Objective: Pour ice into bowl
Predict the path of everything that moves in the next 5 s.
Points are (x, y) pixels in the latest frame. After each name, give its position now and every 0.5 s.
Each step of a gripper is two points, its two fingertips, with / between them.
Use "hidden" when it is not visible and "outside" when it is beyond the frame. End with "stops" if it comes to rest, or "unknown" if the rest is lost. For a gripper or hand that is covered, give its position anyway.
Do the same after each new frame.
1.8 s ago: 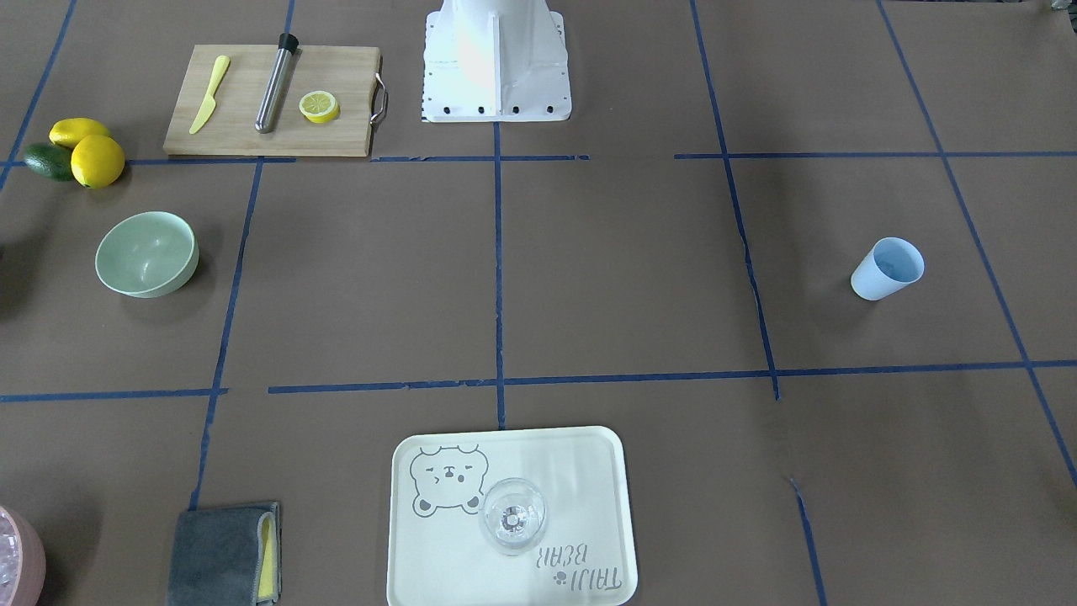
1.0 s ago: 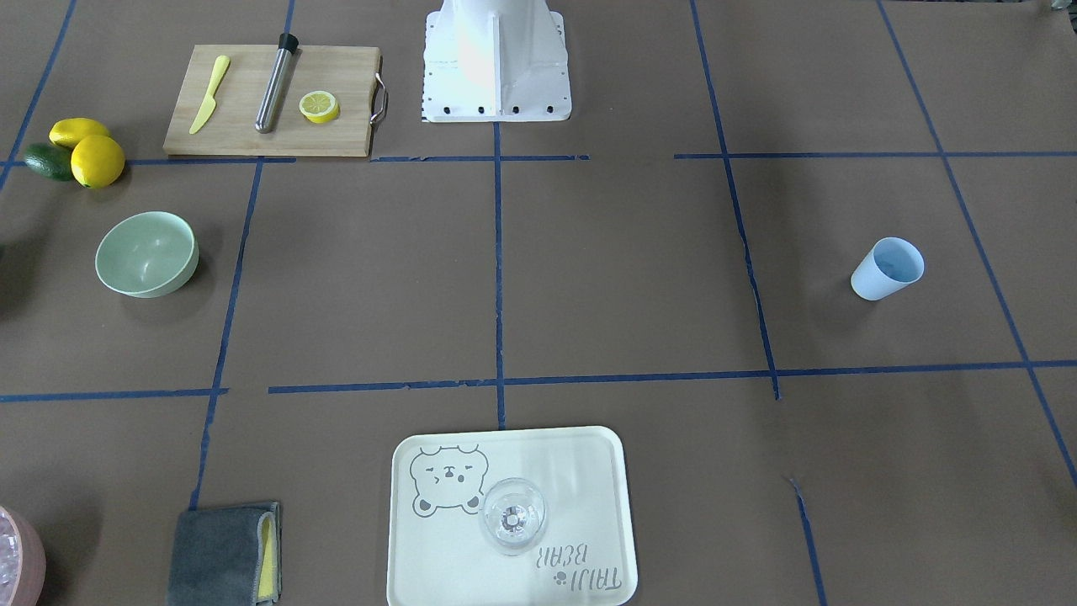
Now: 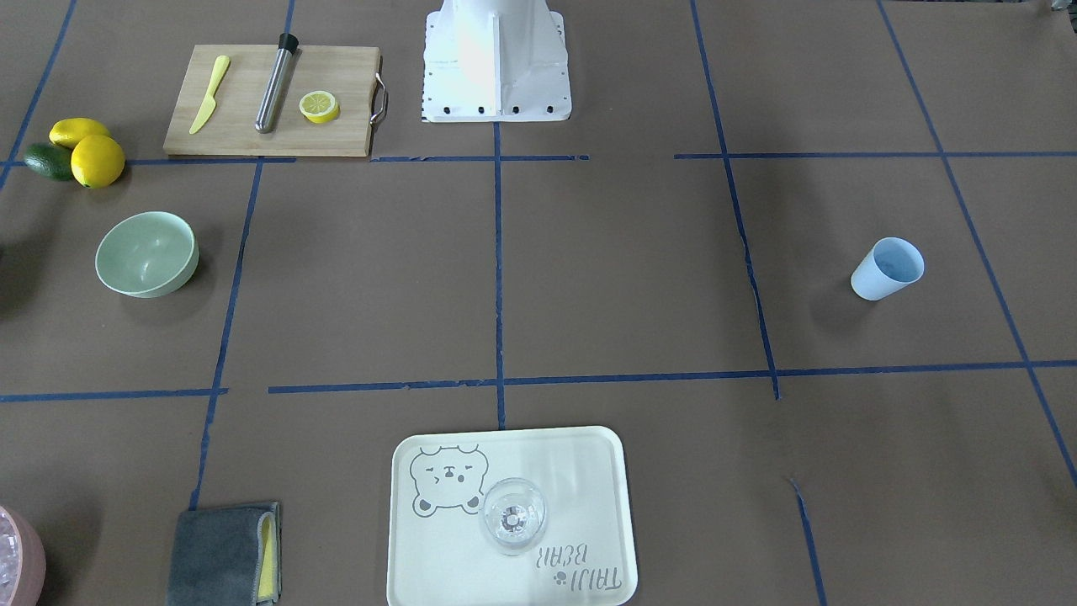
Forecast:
green bowl: (146, 254) (146, 254) (146, 254) (146, 254) (148, 253) (159, 247) (169, 241) (193, 235) (298, 229) (403, 224) (489, 245)
robot's right gripper: outside outside (44, 245)/outside (115, 260)/(46, 268) (132, 251)/(70, 255) (129, 252)/(90, 254) (116, 255)/(112, 255) (149, 246)/(146, 247) (244, 250)/(241, 251) (362, 230)/(359, 230) (453, 251)/(450, 251)

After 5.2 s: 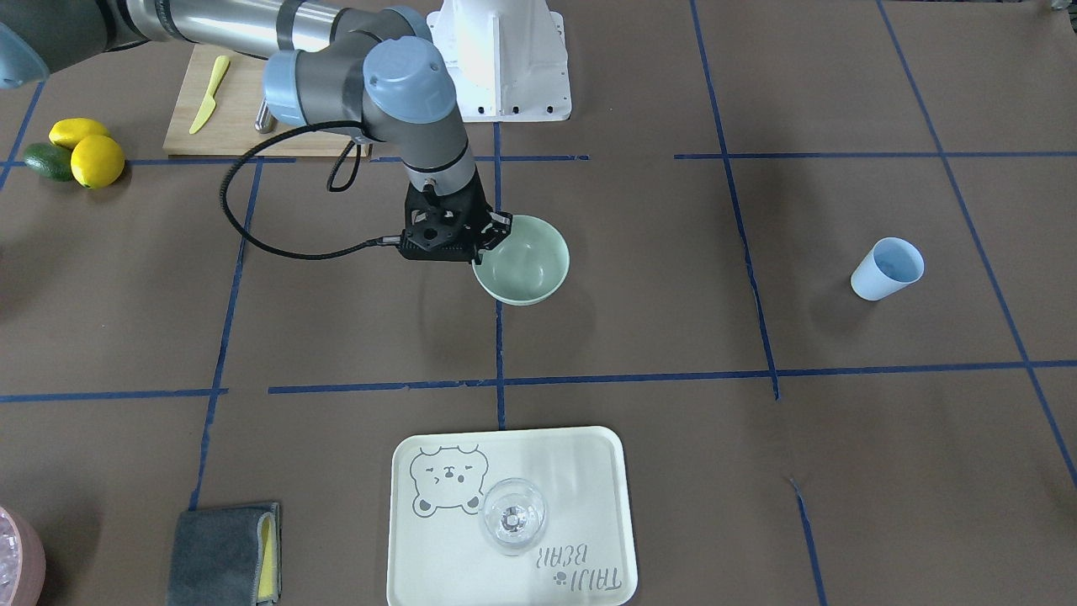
robot's left gripper: outside outside outside outside outside outside outside/(1075, 222) outside outside/(1019, 231) (984, 281)/(919, 259) (996, 258)/(928, 245)
robot's right gripper: (480, 262)/(477, 262) (499, 264)/(496, 264) (506, 275)/(494, 274) (502, 286)/(443, 284) (333, 293)/(260, 299) (16, 287)/outside outside outside outside outside outside

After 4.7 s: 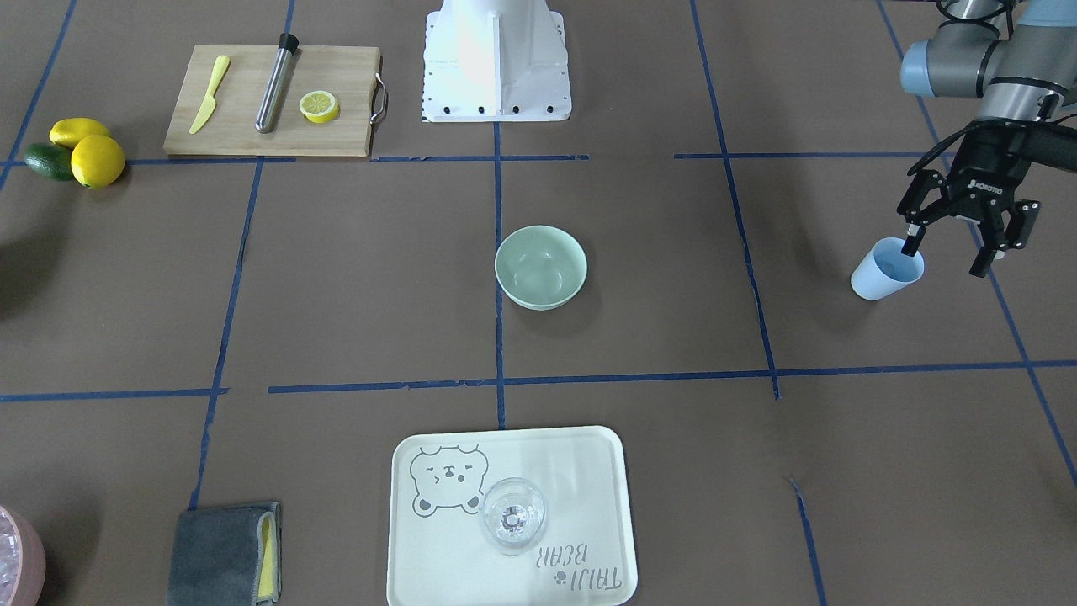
robot's left gripper: (977, 277)/(912, 257) (998, 253)/(930, 243) (943, 245)/(883, 238) (932, 243)/(875, 238) (924, 246)/(867, 243) (906, 262)/(851, 259) (904, 268)/(850, 266) (899, 274)/(844, 273) (914, 279)/(859, 279) (916, 282)/(861, 283) (904, 287)/(851, 287)

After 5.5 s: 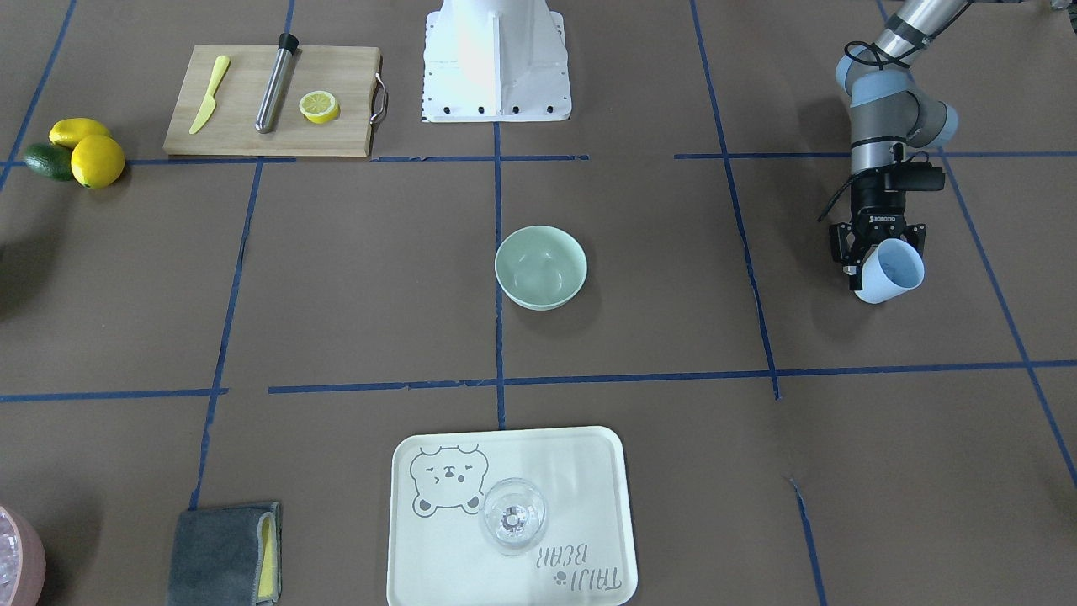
light blue cup: (889, 271) (865, 268) (841, 266) (800, 270) (734, 278) (658, 282) (618, 278) (597, 252) (593, 244) (599, 248) (597, 252)
ice cubes: hidden hidden hidden hidden (767, 281) hidden hidden hidden hidden (545, 273) (542, 275)
robot's left gripper: (895, 292)/(857, 292) (894, 292)/(852, 290) (871, 291)/(825, 286) (809, 302)/(762, 296) (723, 316)/(682, 310) (667, 318)/(632, 312) (640, 305)/(621, 304) (613, 269)/(611, 277) (597, 254)/(604, 264) (611, 269)/(622, 280) (599, 271)/(616, 282)

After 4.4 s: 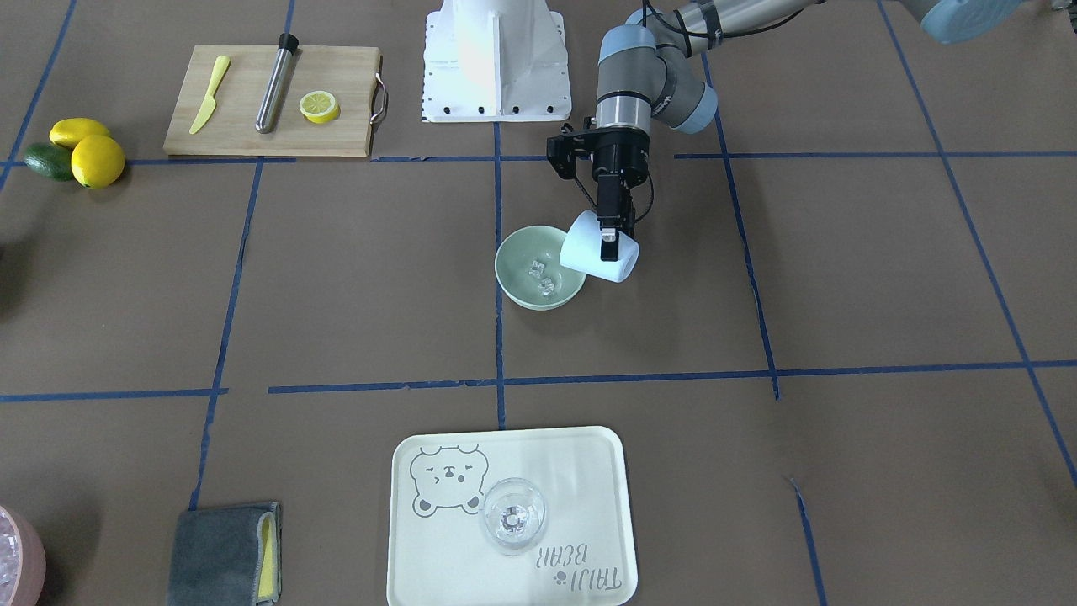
light blue cup: (599, 247) (597, 252) (595, 256) (610, 265) (640, 278) (670, 292) (750, 285) (842, 274) (906, 267) stops
robot's left gripper: (610, 266)/(620, 277) (599, 269)/(615, 281) (600, 272)/(618, 283) (601, 267)/(616, 279) (614, 276)/(615, 289) (683, 327)/(656, 320) (788, 304)/(743, 288) (868, 287)/(819, 275) (933, 296)/(889, 291) (942, 299)/(901, 298) (921, 293)/(881, 293)

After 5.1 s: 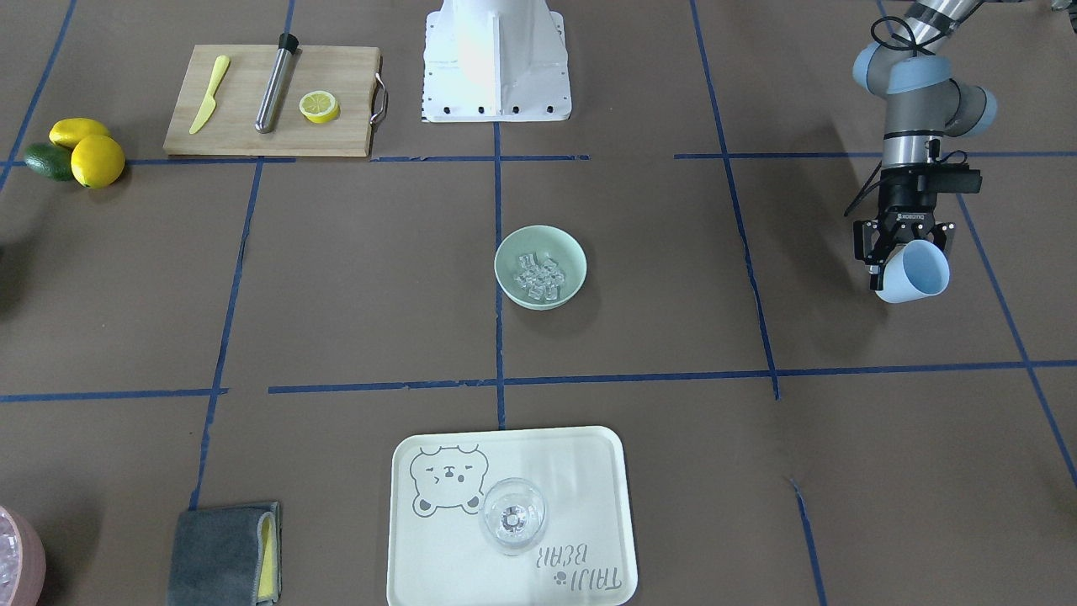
light blue cup: (912, 271) (900, 268) (891, 266) stops
robot's left gripper: (918, 293)/(879, 292) (901, 289)/(863, 287) (904, 286)/(858, 284) (919, 280)/(864, 278) (943, 265)/(886, 259) (969, 273)/(899, 261) outside/(992, 266) outside outside outside outside
robot's right gripper: outside outside outside outside outside outside outside outside outside outside (41, 191)/outside

